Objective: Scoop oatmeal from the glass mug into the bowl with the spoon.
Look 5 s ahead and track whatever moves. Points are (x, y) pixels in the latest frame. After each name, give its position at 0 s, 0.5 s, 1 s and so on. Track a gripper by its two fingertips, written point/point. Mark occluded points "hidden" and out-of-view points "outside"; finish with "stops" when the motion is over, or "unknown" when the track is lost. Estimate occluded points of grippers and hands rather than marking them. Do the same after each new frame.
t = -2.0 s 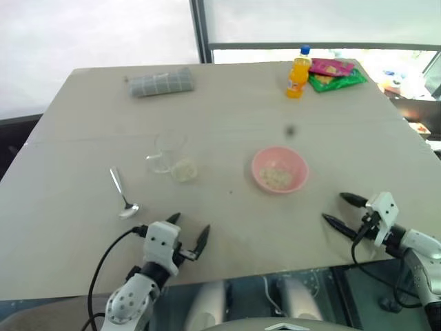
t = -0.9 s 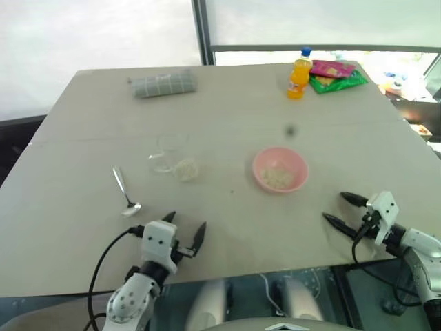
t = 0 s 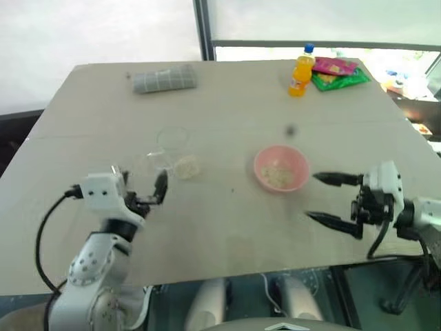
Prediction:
metal spoon: (125, 195) (125, 195) (123, 194) (123, 128) (123, 63) (218, 98) (263, 125) (268, 135) (278, 139) (311, 121) (315, 116)
left gripper: (127, 171)/(165, 170) (109, 186)/(143, 186) (121, 193)/(129, 192) (121, 130)/(128, 130) (120, 68)/(126, 68) (212, 103)/(217, 106) (256, 128)/(259, 132) (260, 137)/(263, 142) (251, 144)/(257, 151) (202, 160)/(212, 165) (140, 163)/(152, 164)
right gripper: (305, 212)/(312, 175) (296, 199)/(306, 163) (296, 200)/(307, 164) (298, 195)/(309, 160) (299, 190)/(311, 157) (291, 119)/(306, 107) (285, 85)/(292, 83) (288, 94)/(292, 91) (295, 101)/(300, 99) (340, 88)/(343, 85) (346, 87)/(349, 84)

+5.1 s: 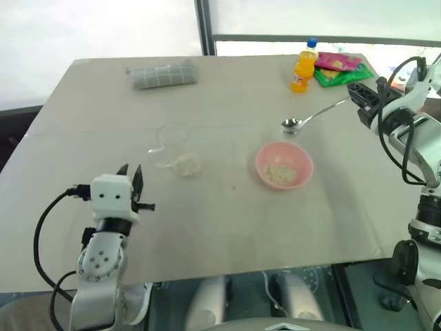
metal spoon: (316, 115) (318, 113) (318, 112) (304, 107) (271, 94) (268, 113) (267, 125) (285, 117) (292, 114) (296, 113) (308, 117)
glass mug: (177, 151) (177, 151) (178, 153) (197, 149) (237, 129) (248, 135) (252, 139) (255, 139) stops
left gripper: (127, 163)/(140, 164) (143, 152)/(154, 154) (151, 147)/(158, 149) (172, 134)/(176, 136) (220, 108)/(223, 112) (233, 113)/(236, 117) (240, 116)/(243, 120) (238, 118)/(241, 121) stops
right gripper: (347, 87)/(351, 83) (350, 86)/(354, 82) (350, 85)/(354, 81) (334, 75)/(337, 72) (293, 52)/(296, 48) (277, 77)/(281, 74) (273, 95)/(276, 92) (311, 88)/(315, 84) (323, 92)/(327, 88) (329, 92)/(332, 88) (342, 97)/(346, 93)

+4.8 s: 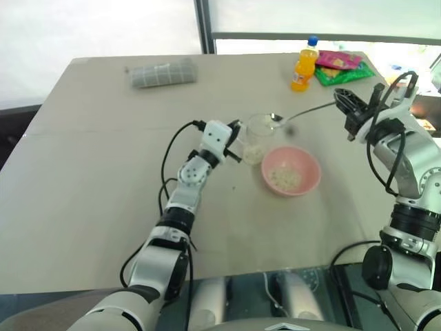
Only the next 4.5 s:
metal spoon: (302, 113) (316, 122) (315, 143) (300, 154) (305, 129) (260, 95) (247, 117) (241, 136) (240, 141) (240, 141)
glass mug: (256, 139) (256, 139) (252, 138) (234, 138) (224, 139) (229, 143) (232, 144) stops
left gripper: (238, 120)/(240, 123) (239, 119)/(242, 122) (235, 119)/(238, 123) (213, 121)/(217, 124) (202, 124)/(205, 127) (208, 128)/(212, 130) (211, 129)/(215, 132) (212, 129)/(216, 132) (203, 129)/(218, 137) (173, 146)/(193, 155)
right gripper: (334, 93)/(338, 89) (354, 103)/(358, 99) (347, 115)/(350, 112) (305, 123)/(309, 120) (305, 97)/(309, 93) (275, 49)/(279, 45) (252, 76)/(256, 72) (245, 75)/(255, 72) (249, 73)/(265, 70) (322, 135)/(340, 129)

